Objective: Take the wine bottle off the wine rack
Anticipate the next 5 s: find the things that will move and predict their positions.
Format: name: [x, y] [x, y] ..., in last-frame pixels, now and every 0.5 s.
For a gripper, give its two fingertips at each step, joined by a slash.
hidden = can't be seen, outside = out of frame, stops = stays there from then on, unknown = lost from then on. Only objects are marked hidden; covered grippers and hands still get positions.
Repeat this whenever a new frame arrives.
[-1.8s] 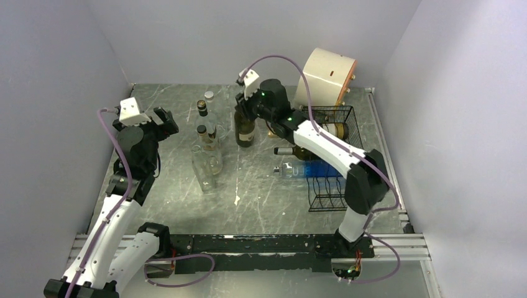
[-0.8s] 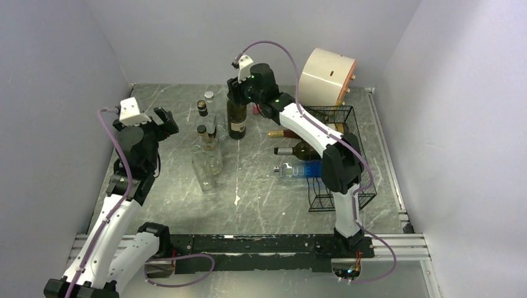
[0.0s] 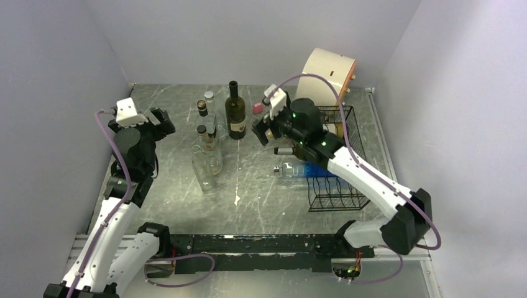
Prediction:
blue square glass bottle: [319, 169] [319, 169] [319, 169] [319, 169] [319, 169] [318, 169] [315, 169] [305, 170] [291, 169] [270, 160] [250, 150]
robot's left gripper: [138, 118]/[164, 110] [128, 68]/[157, 60] [118, 83]/[148, 77] [124, 83]/[155, 79] stops
robot's right gripper: [252, 128]/[270, 110] [270, 168]/[282, 146] [281, 186]/[284, 162] [288, 184]/[290, 160] [293, 183]/[293, 161] [294, 181]/[293, 161] [292, 181]/[291, 163] [278, 184]/[279, 167] [266, 182]/[268, 165] [239, 160]/[246, 144] [230, 136]/[238, 122]

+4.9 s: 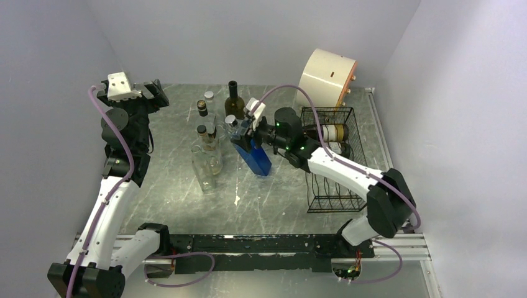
blue square glass bottle: [251, 151] [245, 144] [239, 137] [235, 131] stops
dark wine bottle with brown label: [317, 151] [317, 151] [317, 151] [317, 151] [317, 151] [317, 151] [317, 151] [317, 151] [317, 151] [317, 151] [304, 153]
robot's right gripper: [232, 138]/[240, 124] [218, 123]/[227, 111] [222, 118]/[231, 106] [224, 117]/[235, 105] [226, 118]/[241, 102] [252, 141]/[269, 125] [270, 150]/[286, 132] [277, 157]/[285, 138] [287, 160]/[291, 144] [291, 154]/[292, 146] [280, 156]/[281, 149]

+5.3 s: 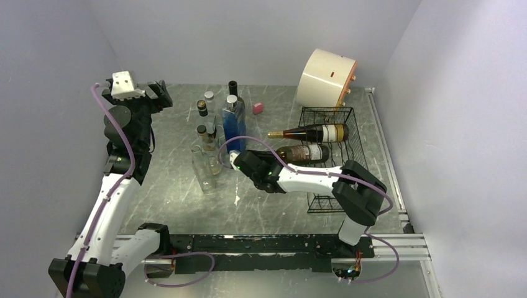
dark wine bottle with brown label: [296, 155] [269, 169] [250, 167] [235, 161] [232, 156] stops
robot's right gripper: [270, 159]/[271, 152] [242, 168]/[244, 161] [235, 161]/[239, 154] [224, 150]/[229, 144] [221, 144]/[226, 138] [218, 145]/[232, 129] [244, 152]/[260, 128] [272, 163]/[285, 141] [273, 148]/[284, 128] [276, 145]/[281, 126] [277, 139]/[281, 122]

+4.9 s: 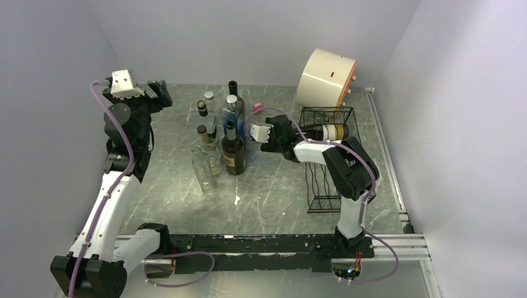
brown wine bottle with gold foil: [315, 133] [315, 133] [314, 137] [307, 142] [303, 149] [312, 148] [304, 152] [296, 158] [287, 165] [279, 173] [270, 182]
black wire wine rack: [335, 159] [335, 159] [336, 160] [334, 163] [331, 167] [338, 168] [342, 170] stops
robot's right gripper: [277, 140]/[281, 122] [277, 138]/[280, 128] [278, 142]/[280, 135] [272, 152]/[274, 144] [270, 166]/[270, 159] [283, 159]/[284, 152] [271, 169]/[271, 162] [266, 176]/[266, 169] [261, 184]/[260, 177] [251, 204]/[247, 198] [240, 205]/[239, 196]

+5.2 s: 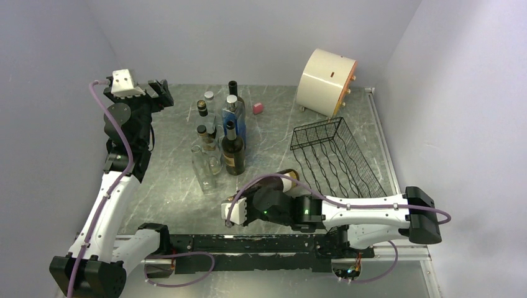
brown wine bottle with gold foil: [266, 186] [254, 182] [242, 179] [233, 175] [232, 172] [238, 171] [241, 169] stops
robot's right gripper: [236, 200]/[236, 192] [224, 180]/[225, 172] [210, 174]/[213, 166] [205, 165]/[208, 157] [214, 160]/[217, 153] [224, 158]/[230, 150] [226, 158]/[241, 139] [251, 158]/[272, 137] [274, 154]/[298, 147] [283, 150]/[305, 150] [290, 145]/[311, 147]

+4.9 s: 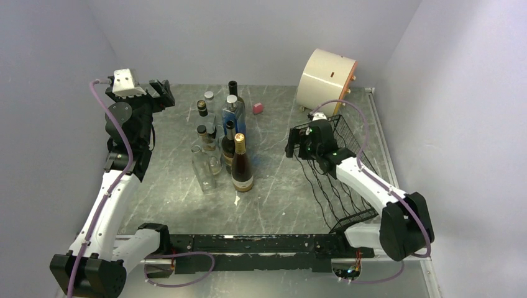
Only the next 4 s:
black wire wine rack: [343, 171] [351, 165] [351, 165] [351, 165] [351, 164] [350, 162] stops
robot's left gripper: [140, 85]/[167, 80] [140, 85]/[167, 80] [141, 85]/[168, 80] [143, 86]/[169, 81] [142, 86]/[169, 81] [142, 86]/[169, 81] [142, 85]/[170, 81] [101, 64]/[137, 67] unknown
robot's right gripper: [287, 148]/[308, 149] [307, 124]/[328, 129] [309, 107]/[331, 112] [306, 143]/[327, 147] [319, 143]/[325, 144] [325, 134]/[325, 134] [315, 108]/[339, 110] [368, 98]/[401, 96] unknown

